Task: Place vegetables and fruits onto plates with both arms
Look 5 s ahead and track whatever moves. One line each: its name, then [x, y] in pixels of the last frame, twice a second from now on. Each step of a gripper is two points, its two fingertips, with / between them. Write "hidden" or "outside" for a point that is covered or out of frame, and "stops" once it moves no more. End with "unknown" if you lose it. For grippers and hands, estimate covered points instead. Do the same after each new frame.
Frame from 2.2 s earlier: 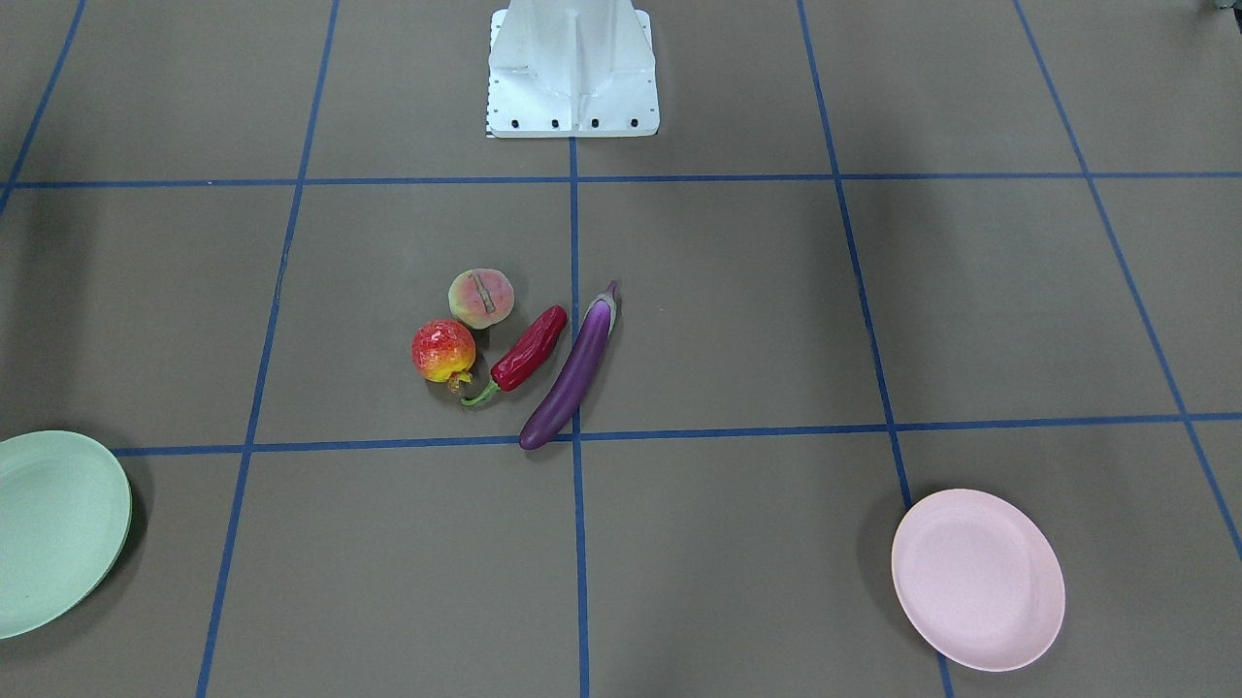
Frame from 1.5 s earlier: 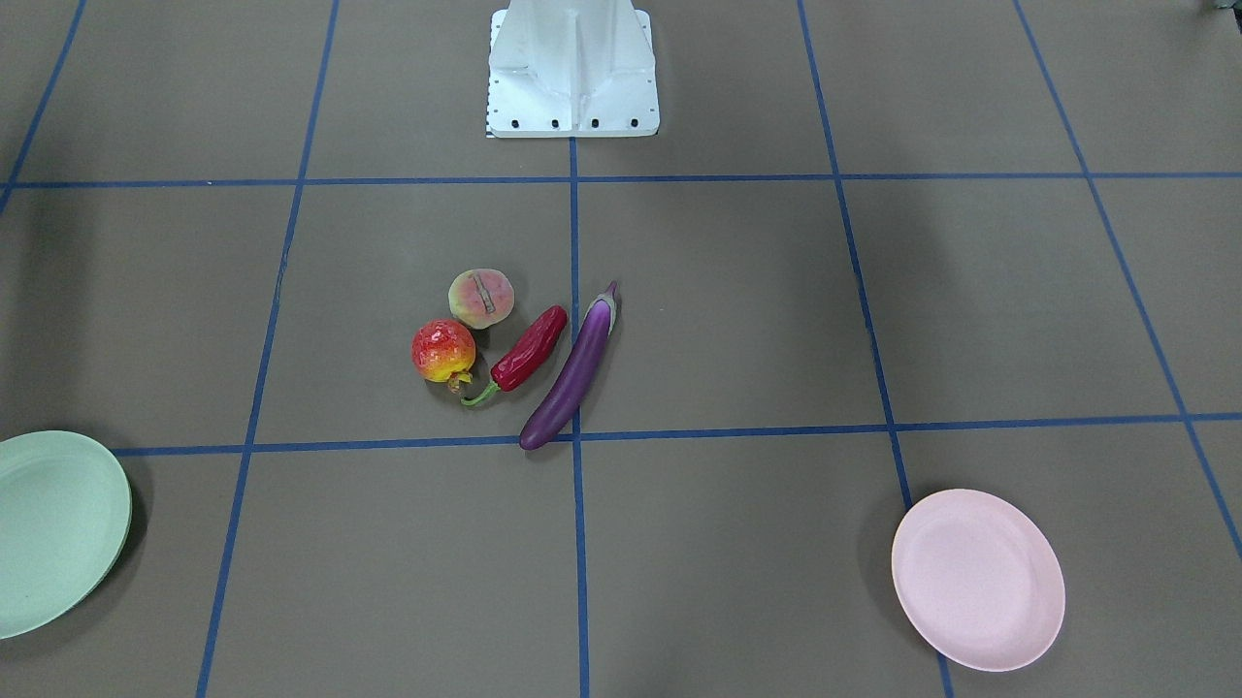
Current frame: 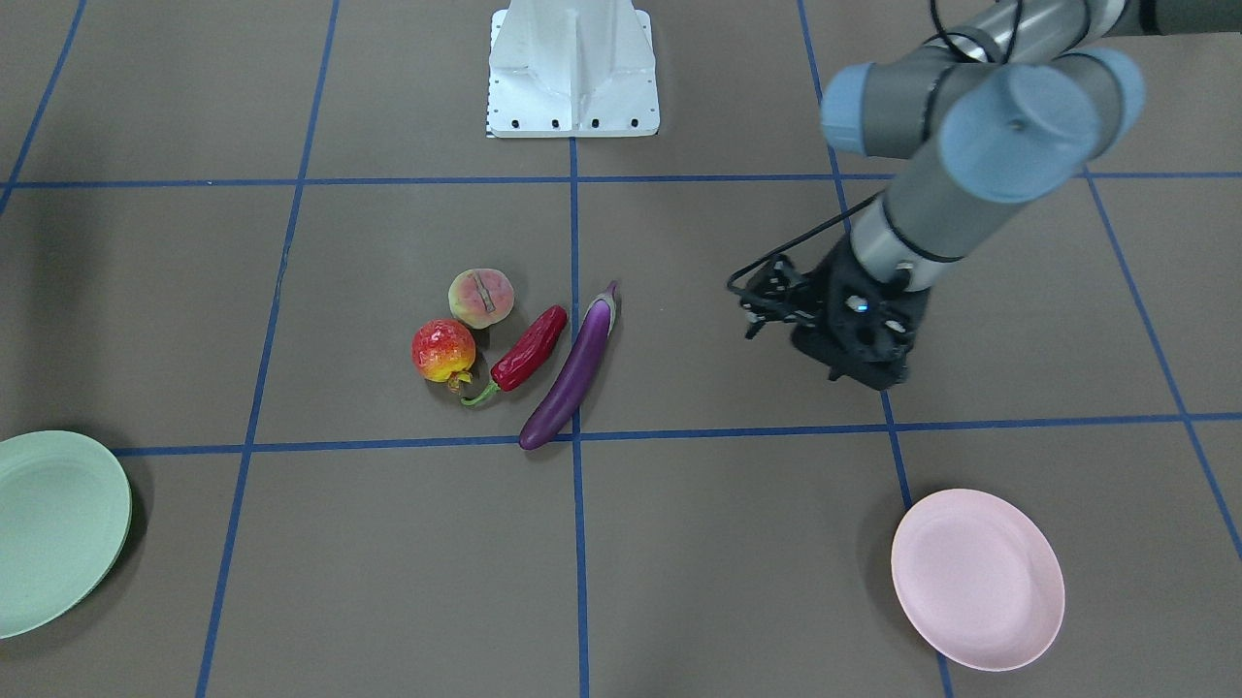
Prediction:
purple eggplant: [574, 370] [574, 370] [574, 370] [574, 370] [576, 371] [579, 372] [609, 380] [663, 393] [716, 407] [813, 442] [911, 476]
robot's left gripper: [823, 375]/[747, 336] [665, 410]/[590, 385] [625, 414]/[556, 392] [612, 409]/[549, 389] [603, 399]/[543, 380] [600, 398]/[549, 381] [583, 392]/[555, 384] [617, 417]/[587, 410] [728, 433]/[697, 425] [855, 464]/[822, 462] [984, 499]/[952, 509]
robot's right gripper: outside outside outside outside outside outside outside outside [65, 298]/outside [293, 308]/[209, 314] [427, 350]/[351, 352]

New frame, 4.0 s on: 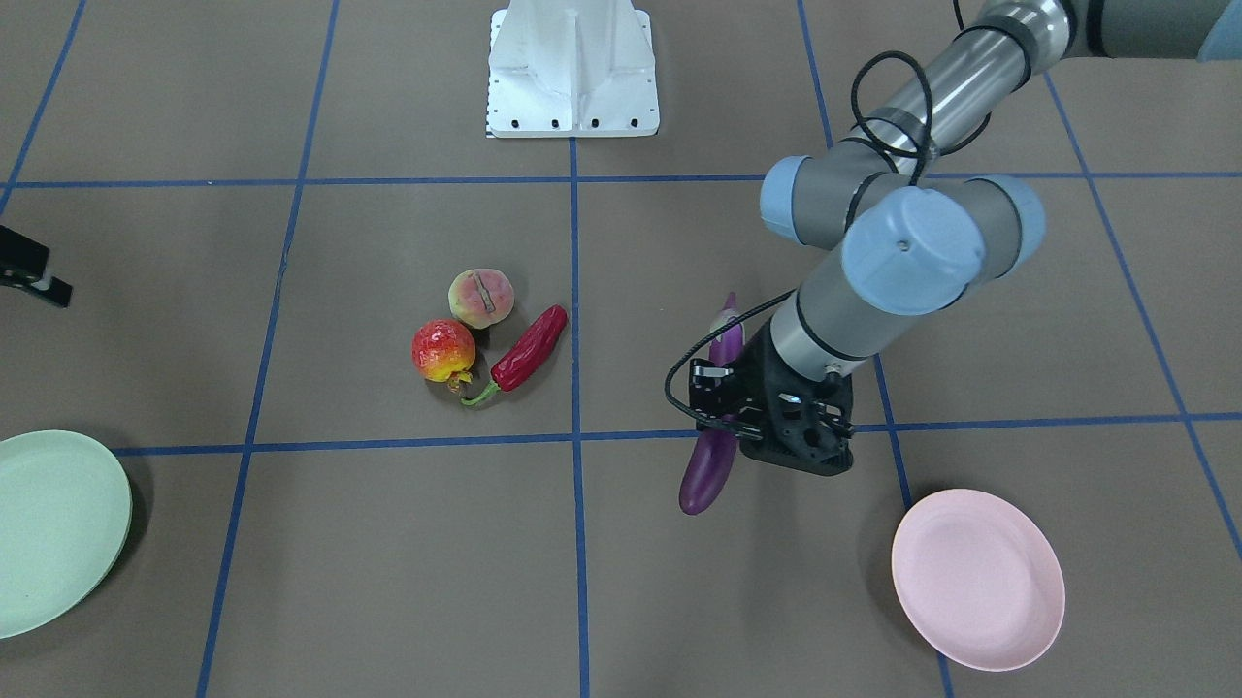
purple eggplant: [716, 407] [813, 442] [911, 476] [1001, 512] [1021, 556] [1029, 572] stops
robot's left gripper: [728, 433]/[697, 425] [855, 464]/[822, 462] [984, 499]/[952, 509] [1030, 535]/[1001, 549] [1051, 578]/[1023, 593] [1042, 583]/[1013, 597] [1066, 581]/[1012, 606] [1126, 593]/[1051, 627] stops
robot's right gripper: [65, 298]/outside [293, 308]/[209, 314] [427, 350]/[351, 352] [462, 367]/[389, 368] [470, 365]/[397, 366] [470, 366]/[397, 367] [472, 365]/[399, 366] [483, 360]/[410, 363] [488, 361]/[417, 363] [482, 368]/[412, 369] [477, 367]/[409, 367]

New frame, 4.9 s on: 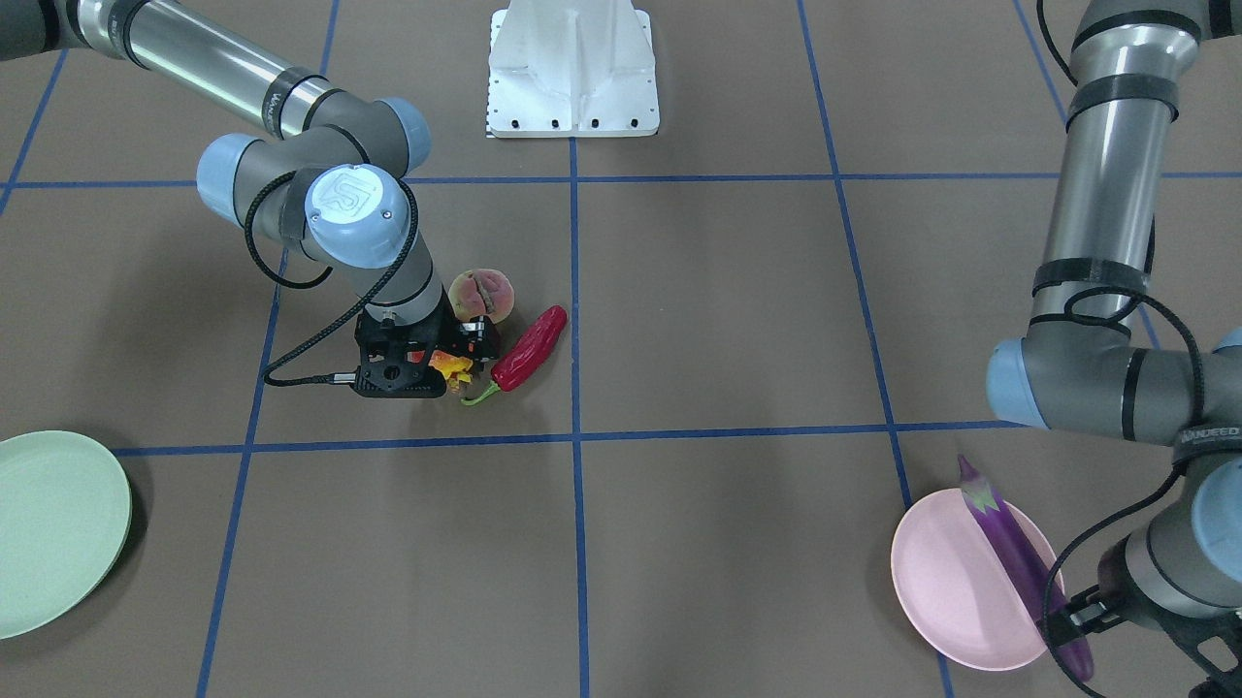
red-yellow pomegranate: [444, 353] [438, 354] [432, 355] [331, 396] [209, 447] [87, 497] [33, 499] [8, 497] stops
robot's left gripper: [1131, 595]/[1055, 630] [1129, 591]/[1052, 627] [1121, 586]/[1044, 622] [1026, 555]/[946, 590] [777, 468]/[697, 487] [645, 411]/[564, 416] [607, 388]/[528, 388] [592, 376]/[514, 375] [575, 365]/[500, 361] [548, 366]/[478, 361] [544, 374]/[482, 369]
robot's right gripper: [479, 367]/[409, 367] [470, 369]/[416, 367] [462, 367]/[413, 365] [409, 399]/[355, 395] [290, 458]/[229, 455] [119, 521]/[50, 523] [26, 518]/outside [7, 515]/outside outside outside outside

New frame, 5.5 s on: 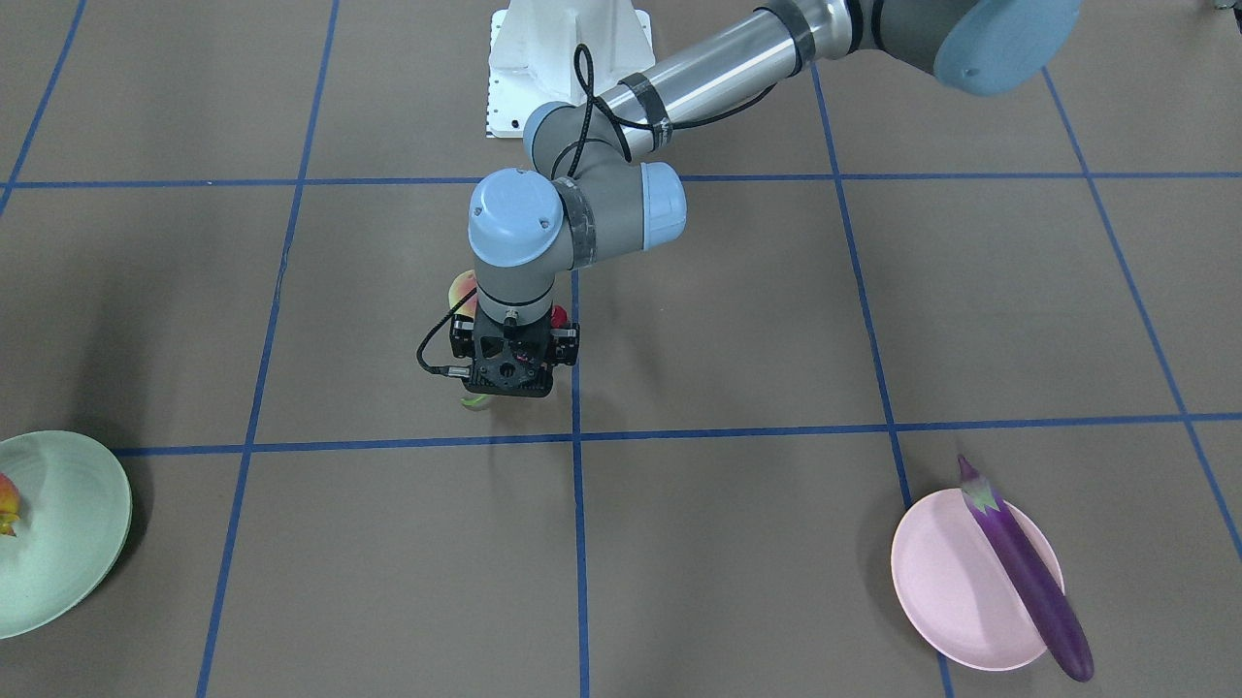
red chili pepper: [524, 353] [532, 367] [539, 380] [590, 404] [692, 439] [789, 470] [872, 487] [925, 496] [939, 496] stops
pink peach: [481, 297] [471, 297] [460, 298] stops
robot's left gripper: [543, 372]/[482, 367] [531, 373]/[495, 370] [529, 383]/[504, 381] [579, 429]/[555, 426] [722, 484]/[694, 483] [877, 521]/[850, 521] [926, 529]/[899, 529] [957, 537]/[929, 537] [968, 535]/[940, 534] stops
robot's right gripper: outside outside outside [74, 497]/outside [269, 431]/[190, 426] [414, 380]/[340, 375] [476, 350]/[404, 345] [484, 336]/[414, 329] [483, 330]/[415, 322] [486, 322]/[418, 315] [486, 317]/[419, 310]

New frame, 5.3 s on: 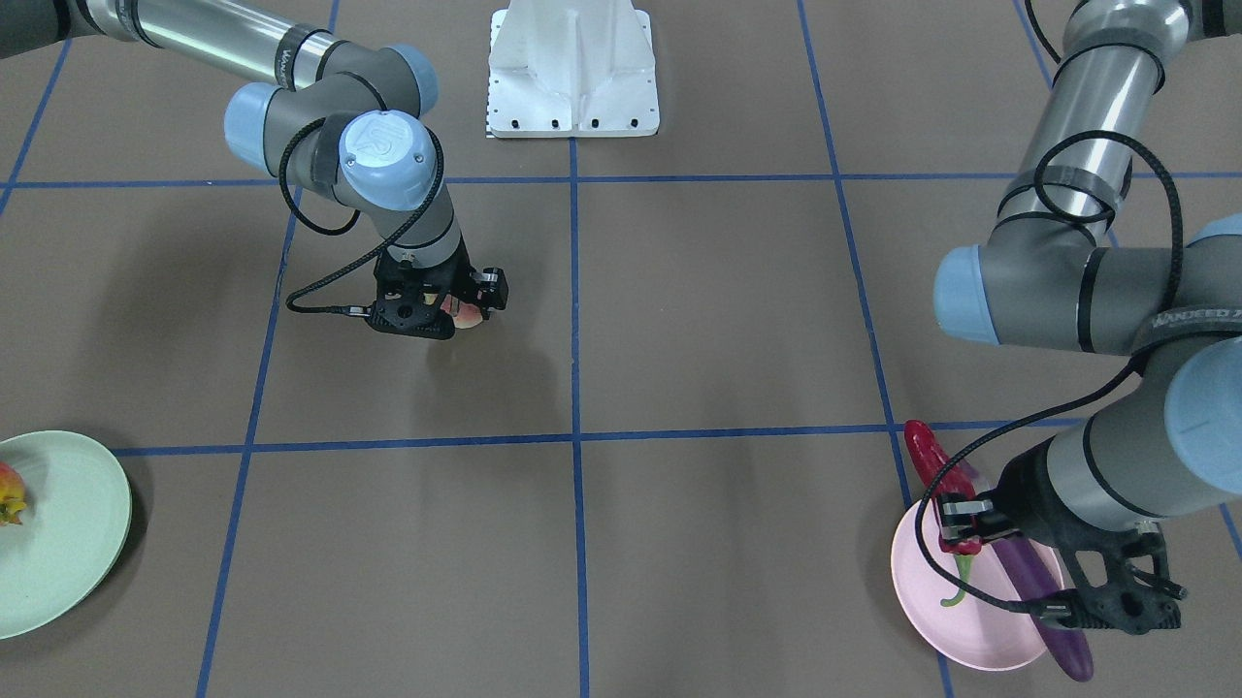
red chili pepper: [943, 498] [953, 517] [963, 536] [983, 571] [992, 587] [990, 589] [983, 589] [976, 589] stops
pink peach: [454, 299] [453, 289] [451, 280] [444, 279] [429, 288] [386, 308] [271, 358] [156, 407] [78, 448] [63, 474] [49, 500]
robot's left gripper: [972, 536]/[945, 535] [974, 536]/[947, 536] [981, 556]/[955, 557] [1017, 608]/[991, 611] [1042, 632]/[1014, 636] [1024, 624]/[995, 628] [1063, 623]/[978, 633] [1050, 609]/[960, 616] [1104, 502]/[1018, 500] [1139, 465]/[1053, 459] [1141, 464]/[1054, 458]
robot's right gripper: [486, 315]/[424, 307] [492, 301]/[437, 294] [483, 288]/[425, 281] [472, 289]/[413, 282] [456, 298]/[395, 291] [444, 307]/[382, 299] [394, 342]/[327, 335] [222, 423]/[141, 422] [98, 461]/[11, 466] [62, 519]/outside [62, 520]/outside

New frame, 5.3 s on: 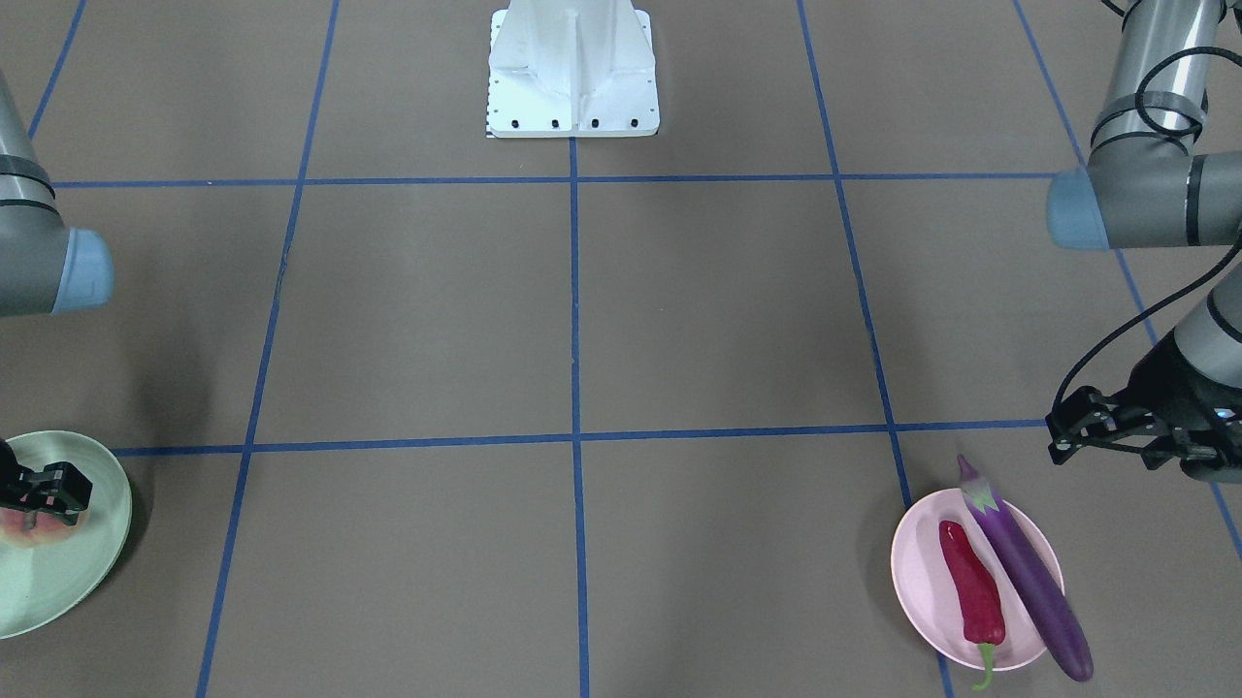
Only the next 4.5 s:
pink peach: [41, 514] [42, 530] [43, 546] [38, 543] stops
robot's left gripper: [1141, 464]/[1055, 458] [1196, 453]/[1106, 442] outside outside outside outside outside outside stops
robot's right gripper: [71, 521]/outside [32, 509]/outside outside outside outside outside outside outside stops

